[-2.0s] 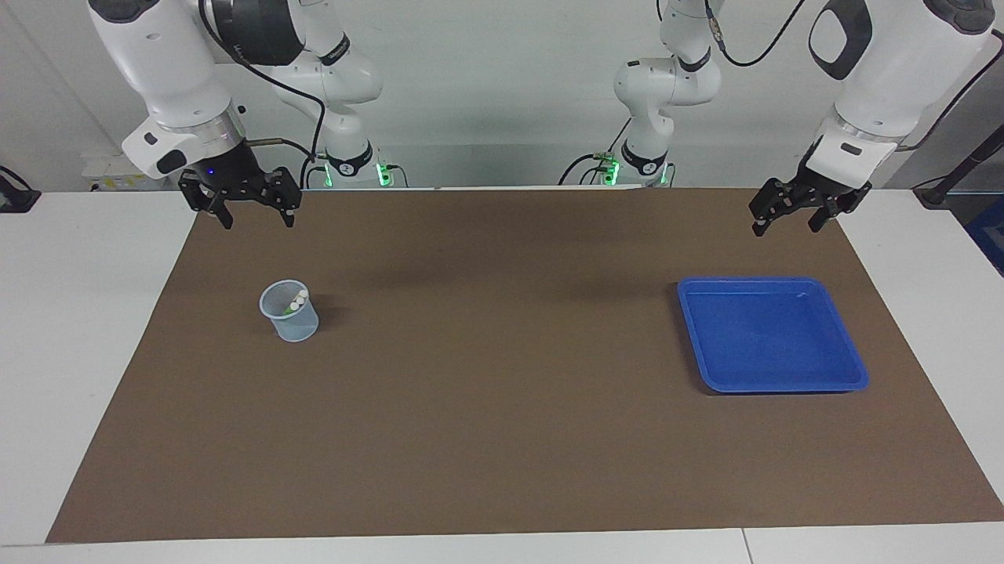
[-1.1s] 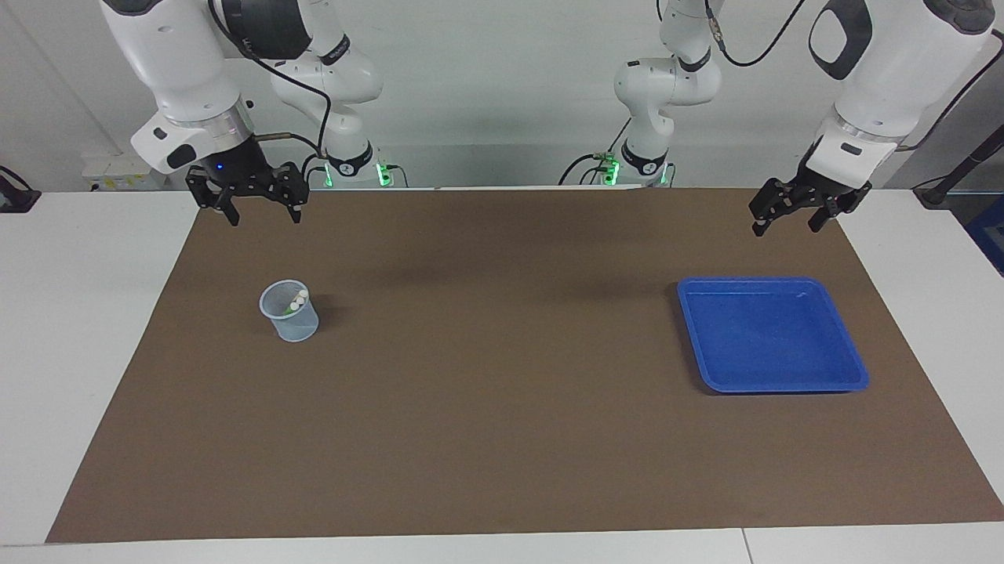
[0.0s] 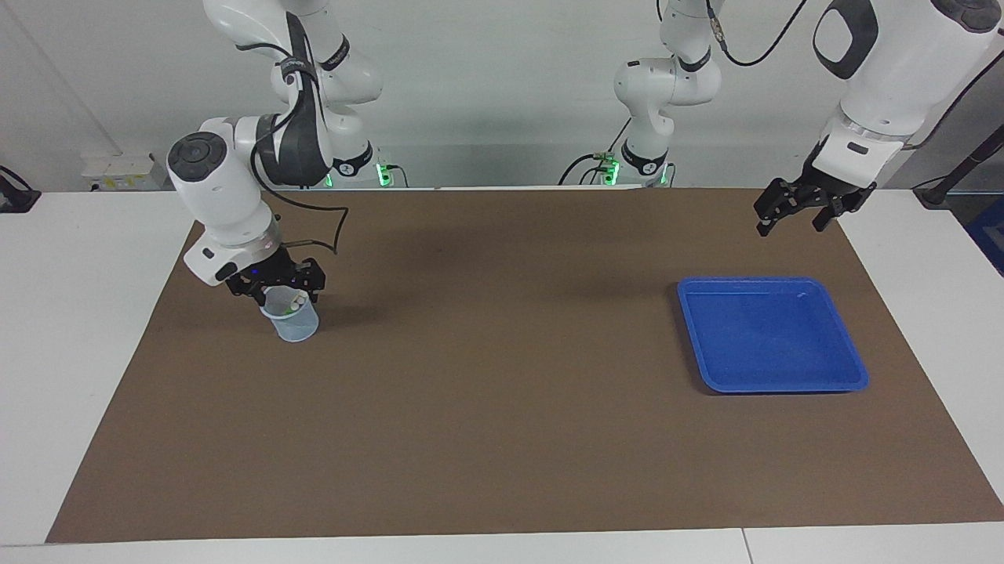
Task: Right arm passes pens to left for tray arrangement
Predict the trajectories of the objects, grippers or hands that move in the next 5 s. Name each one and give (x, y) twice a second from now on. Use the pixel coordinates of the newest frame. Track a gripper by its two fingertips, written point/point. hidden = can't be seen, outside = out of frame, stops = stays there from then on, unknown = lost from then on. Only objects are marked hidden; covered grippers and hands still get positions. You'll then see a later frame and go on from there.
green pen: (296, 315) (296, 315) (296, 315) (296, 315) (296, 311) (297, 285) (333, 255) (404, 242) (469, 235) (522, 231) (547, 229)
robot's left gripper: (765, 232)/(817, 226) (738, 237)/(786, 231) (665, 243)/(701, 240) (646, 248)/(667, 247) (635, 254)/(643, 248) (620, 257)/(623, 244) (616, 257)/(614, 241) (607, 257)/(598, 237) (582, 253)/(569, 230) (557, 243)/(543, 221) (542, 238)/(529, 218)
robot's right gripper: (266, 303)/(314, 300) (279, 307)/(310, 305) (285, 305)/(319, 304) (292, 306)/(310, 305) (291, 302)/(302, 302) (280, 267)/(290, 266) (314, 239)/(325, 237) (398, 221)/(409, 218) (459, 217)/(468, 214) (514, 213)/(523, 210) (535, 207)/(544, 205)

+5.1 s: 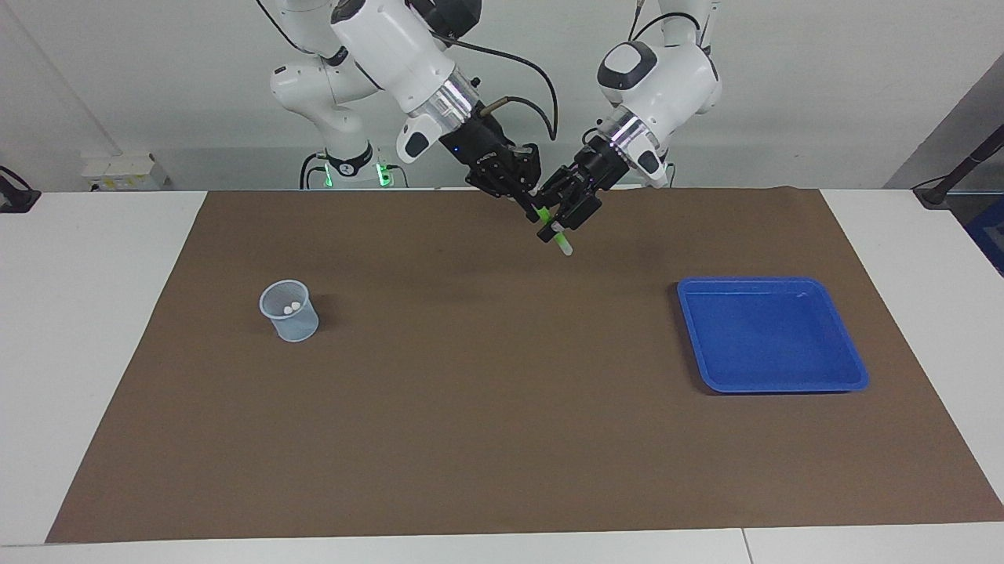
green pen: (551, 229) (551, 229) (551, 229) (551, 229) (550, 230) (549, 230) (551, 227) (555, 224) (552, 222) (571, 220) (625, 220)
robot's left gripper: (542, 239)/(530, 220) (541, 239)/(530, 223) (549, 235)/(538, 218) (553, 233)/(544, 218) (553, 233)/(544, 218) (553, 234)/(544, 221) (552, 237)/(541, 222) (552, 236)/(548, 231) (551, 235)/(547, 231) (556, 228)/(555, 225) (611, 224)/(615, 221)
robot's right gripper: (534, 208)/(543, 206) (533, 209)/(542, 206) (533, 209)/(542, 207) (533, 209)/(542, 207) (532, 210)/(540, 208) (531, 210)/(540, 208) (531, 210)/(540, 208) (531, 207)/(539, 205) (530, 207)/(538, 205) (507, 208)/(544, 200) (416, 222)/(467, 211)

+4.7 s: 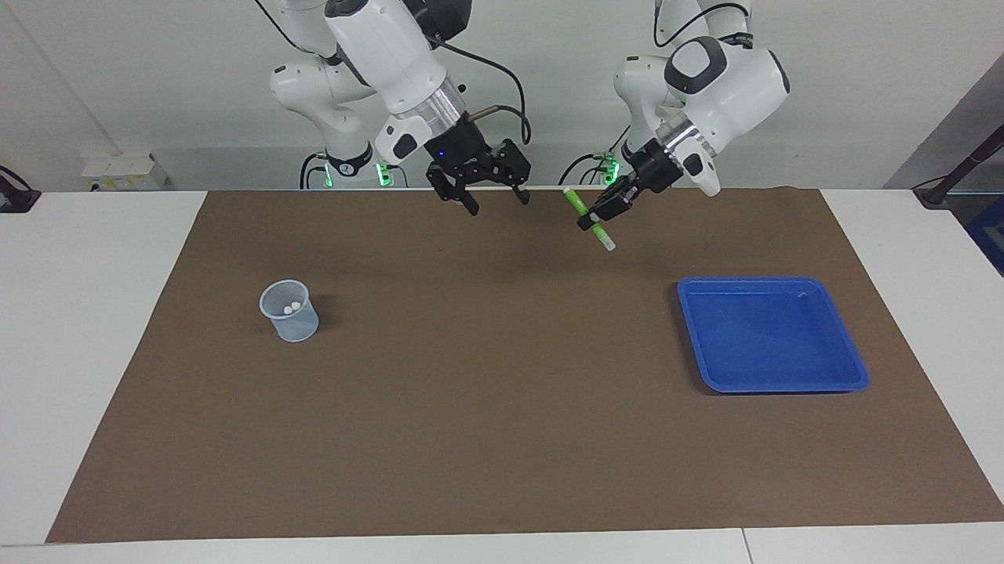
green pen: (588, 219) (653, 221) (704, 238) (720, 274) (720, 300) (719, 323) (715, 329) stops
robot's left gripper: (582, 228)/(582, 224) (648, 223)/(653, 222) (698, 238)/(706, 237) (713, 279)/(721, 278) (714, 302)/(722, 302) (712, 329)/(720, 328) (709, 333)/(718, 332) (706, 336)/(727, 335) (699, 328)/(733, 325) (699, 315)/(735, 306) (700, 284)/(728, 271)
robot's right gripper: (479, 212)/(526, 202) (369, 225)/(421, 210) (353, 224)/(405, 207) (347, 221)/(401, 204) (334, 219)/(390, 204) (298, 218)/(355, 205) (256, 260)/(310, 247) (264, 294)/(310, 284) (277, 301)/(315, 301) (292, 304)/(321, 309) (277, 304)/(301, 310)

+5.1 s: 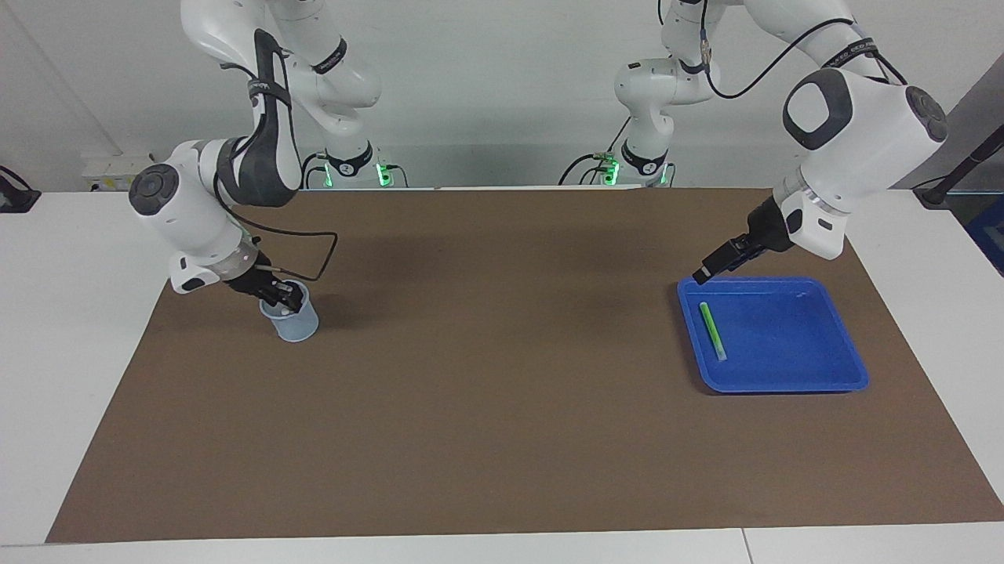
yellow pen: (293, 320) (295, 318) (297, 312) (297, 299) (306, 272) (343, 246) (411, 235) (498, 233) (533, 228) stops
robot's left gripper: (699, 280)/(727, 267) (697, 254)/(703, 233) (693, 256)/(689, 231) (692, 257)/(688, 232) (690, 257)/(685, 232) (687, 258)/(677, 231) (672, 261)/(657, 229) (622, 259)/(609, 224) (591, 263)/(577, 228) (564, 260)/(551, 226) (544, 257)/(532, 226)
robot's right gripper: (277, 304)/(299, 310) (285, 303)/(296, 306) (283, 301)/(291, 302) (282, 288)/(291, 289) (287, 251)/(297, 251) (327, 223)/(338, 223) (396, 207)/(405, 205) (495, 214)/(504, 211) (524, 204)/(533, 201) stops

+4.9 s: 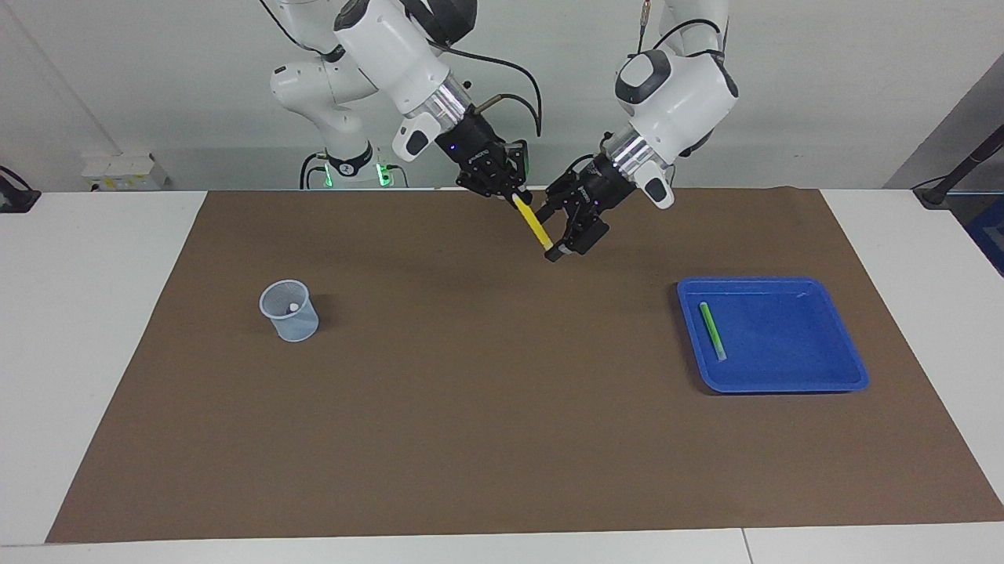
yellow pen: (535, 226) (535, 226) (532, 227) (533, 223) (540, 221) (550, 219) (593, 213) (671, 212) (741, 219) (762, 245) (758, 274)
robot's left gripper: (549, 258)/(535, 225) (542, 255)/(532, 231) (536, 243)/(533, 236) (536, 240)/(534, 233) (540, 234)/(539, 228) (550, 234)/(549, 228) (593, 225)/(596, 220) (667, 222)/(673, 219) (742, 226)/(751, 225) (760, 256)/(769, 255) (754, 285)/(763, 285)
robot's right gripper: (522, 205)/(530, 202) (522, 205)/(530, 202) (519, 208)/(527, 205) (519, 207)/(528, 203) (521, 205)/(530, 201) (499, 208)/(537, 193) (411, 233)/(459, 219) (293, 265)/(344, 250) (276, 294)/(316, 284) (282, 308)/(308, 302) (282, 319)/(308, 312)

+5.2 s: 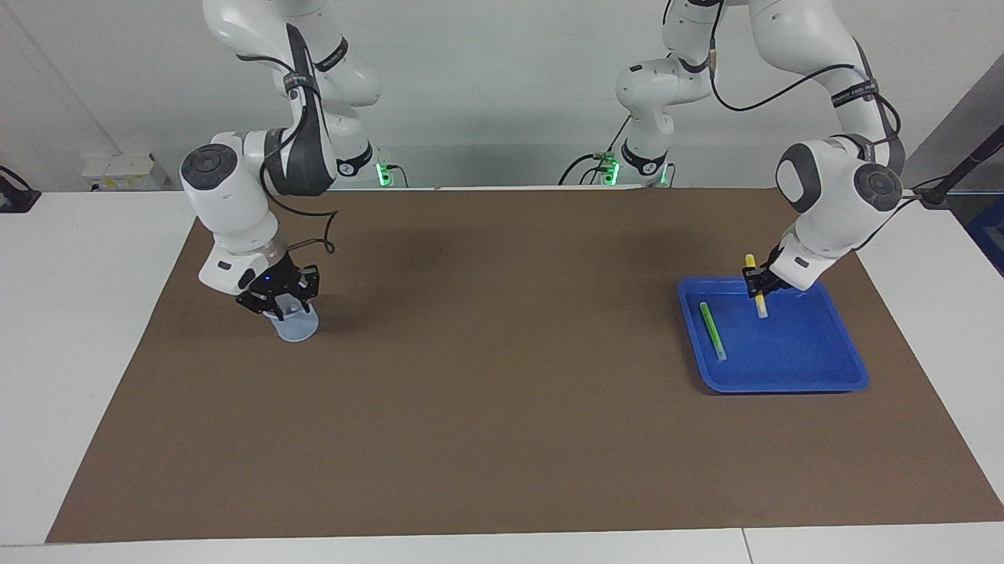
yellow pen: (756, 287) (751, 307) (748, 320) stops
purple pen: (292, 320) (292, 320) (292, 320) (283, 317) (269, 302) (321, 270) (427, 232) (520, 233) (567, 225) (588, 223) (588, 224)
robot's left gripper: (753, 295)/(761, 295) (748, 317)/(756, 316) (745, 329)/(753, 328) (739, 329)/(759, 328) (739, 324)/(767, 321) (732, 310)/(754, 301) (721, 298)/(730, 279) (703, 276)/(702, 249) (672, 261)/(660, 231) (622, 245)/(611, 214) (591, 243)/(580, 215)
robot's right gripper: (283, 318)/(307, 311) (282, 316)/(305, 309) (288, 314)/(299, 311) (280, 309)/(289, 306) (263, 298)/(273, 294) (318, 261)/(328, 257) (418, 226)/(429, 223) (503, 224)/(512, 221) (546, 213)/(554, 210) (563, 211)/(569, 209) (561, 212)/(568, 209)

